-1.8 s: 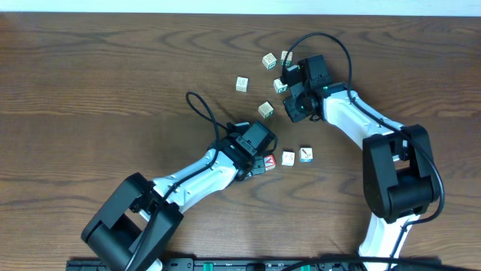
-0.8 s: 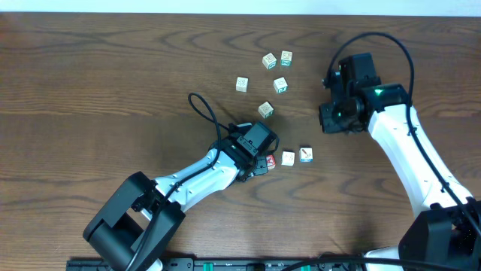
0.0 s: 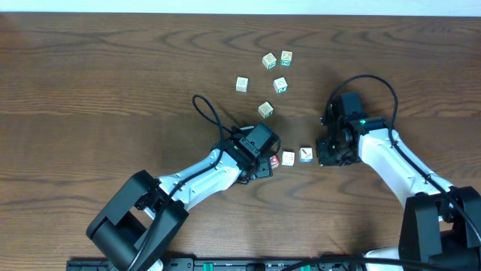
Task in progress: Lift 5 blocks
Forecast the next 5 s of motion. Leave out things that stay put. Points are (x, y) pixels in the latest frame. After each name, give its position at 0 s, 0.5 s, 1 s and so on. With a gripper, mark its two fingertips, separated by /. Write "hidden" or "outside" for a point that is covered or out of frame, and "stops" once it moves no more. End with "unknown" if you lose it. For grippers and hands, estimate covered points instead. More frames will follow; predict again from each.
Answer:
block with hammer picture: (306, 154) (306, 154) (306, 154) (305, 154) (303, 155) (297, 156) stops
white block with yellow side: hidden hidden hidden (318, 157) (316, 157) (310, 157) (308, 158) (310, 158) stops
robot's left gripper: (243, 170)/(264, 166) (241, 172)/(264, 168) (239, 174)/(257, 171) (234, 160)/(254, 157) (218, 150)/(238, 149) (215, 153)/(235, 152) stops
robot's right gripper: (322, 158)/(330, 157) (321, 156)/(328, 155) (320, 154)/(327, 153) (317, 153)/(324, 153) (314, 154)/(321, 154) (306, 157)/(313, 156) (305, 157)/(312, 157) (309, 156)/(316, 156) (309, 156)/(317, 155) (307, 156)/(318, 155) (306, 148)/(317, 146)

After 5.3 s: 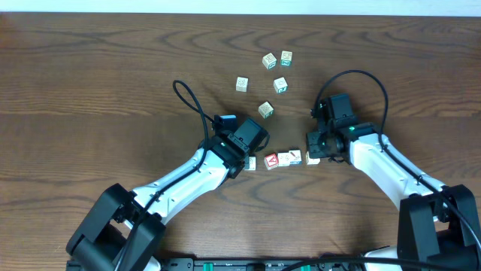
block with hammer picture: (295, 157) (295, 157) (295, 157) (295, 157) (293, 157) (290, 158) (289, 159) (289, 159) (288, 159) stops
white block with yellow side: (313, 158) (313, 158) (312, 158) (309, 158) (305, 158) (302, 159) (301, 159) (301, 159) (300, 159) stops
robot's left gripper: (215, 154)/(235, 152) (226, 150)/(228, 150) (227, 158)/(228, 158) (234, 158)/(235, 158) (239, 158)/(241, 157) (242, 157)/(244, 157) stops
robot's right gripper: (315, 145)/(319, 144) (331, 158)/(331, 158) (322, 162)/(322, 162) (315, 161)/(315, 161) (312, 160)/(313, 160) (309, 161)/(310, 161) (307, 161)/(308, 161) (308, 162)/(309, 161) (305, 165)/(305, 165) stops

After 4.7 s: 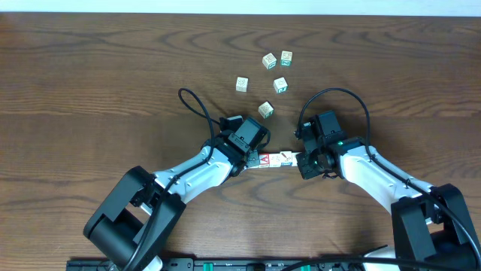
robot's left gripper: (242, 154)/(244, 154) (240, 156)/(243, 156) (230, 156)/(244, 155) (234, 158)/(239, 158) (236, 159)/(237, 159) (237, 159)/(239, 159) (239, 160)/(240, 160) stops

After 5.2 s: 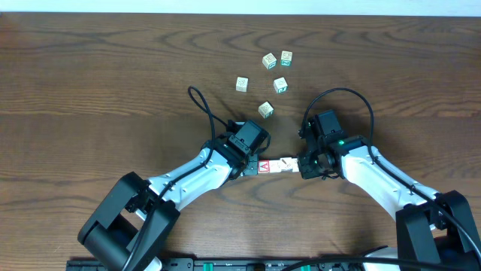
robot's left gripper: (240, 161)/(244, 161) (238, 163)/(243, 164) (239, 165)/(240, 165) (241, 166)/(242, 166) (243, 166)/(244, 166) (244, 166)/(246, 166) (242, 168)/(244, 169) (238, 169)/(239, 169) (240, 172)/(242, 172) stops

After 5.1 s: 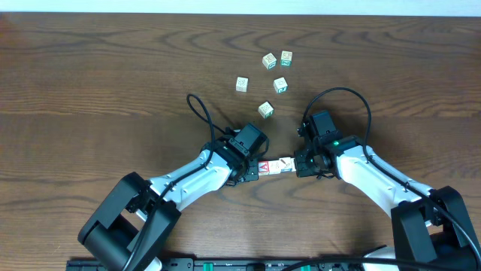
red letter A block: (264, 168) (263, 166) (262, 166) (262, 164) (262, 163) (262, 162) (264, 163) (264, 162) (265, 159) stops
white block with faint picture: (274, 167) (274, 166) (274, 165) (274, 164) (274, 163) (274, 162) (275, 163) (275, 162) (276, 159) stops
block with hammer picture: (285, 165) (285, 163) (284, 163) (285, 162) (285, 161) (286, 160) (287, 161) (287, 160) (288, 156) stops
white block with yellow side: (296, 164) (296, 163) (295, 163) (296, 162) (296, 161) (297, 160) (298, 161) (298, 160) (299, 156) stops
robot's left gripper: (244, 171)/(245, 171) (244, 169)/(245, 169) (244, 168)/(245, 168) (244, 167)/(245, 167) (244, 166)/(245, 166) (244, 165)/(245, 165) (246, 164)/(247, 164) (245, 164)/(247, 164) (246, 161)/(247, 161) stops
robot's right gripper: (302, 165)/(302, 165) (301, 164)/(301, 164) (300, 164)/(300, 164) (300, 163)/(300, 163) (302, 160)/(302, 160) (302, 161)/(302, 161) (303, 163)/(303, 163) (304, 162)/(304, 162) (304, 158)/(304, 158) (305, 157)/(305, 157) (306, 154)/(306, 154)

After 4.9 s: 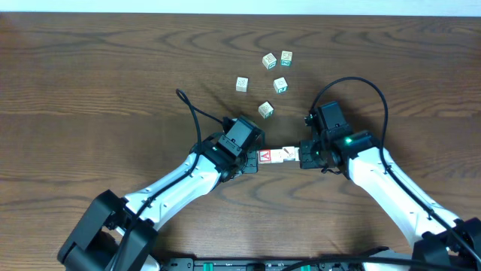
red letter A block: (265, 157) (265, 154) (266, 152) (266, 151) (267, 149) (266, 150) (265, 149) stops
white block with faint picture: (277, 156) (278, 153) (278, 151) (279, 149) (280, 148) (279, 148) (278, 148) (277, 146) stops
block with hammer picture: (289, 154) (290, 151) (290, 149) (291, 147) (292, 145) (292, 146) (291, 145) (290, 144) stops
white block with yellow side: (301, 154) (302, 151) (302, 149) (303, 147) (304, 145) (304, 146) (303, 145) (302, 144) stops
white wooden block: (253, 157) (254, 155) (254, 154) (254, 152) (255, 151) (254, 151) (253, 151) stops
robot's left gripper: (247, 158)/(248, 158) (247, 156)/(248, 156) (248, 154)/(249, 154) (248, 154)/(249, 154) (249, 152)/(250, 152) (248, 152)/(249, 152) (247, 152)/(248, 152) (246, 150)/(247, 150) stops
robot's right gripper: (305, 155)/(305, 155) (306, 151)/(306, 151) (308, 149)/(308, 149) (309, 145)/(309, 145) (310, 145)/(310, 145) (309, 147)/(309, 147) (309, 146)/(309, 146) (308, 144)/(308, 144) stops

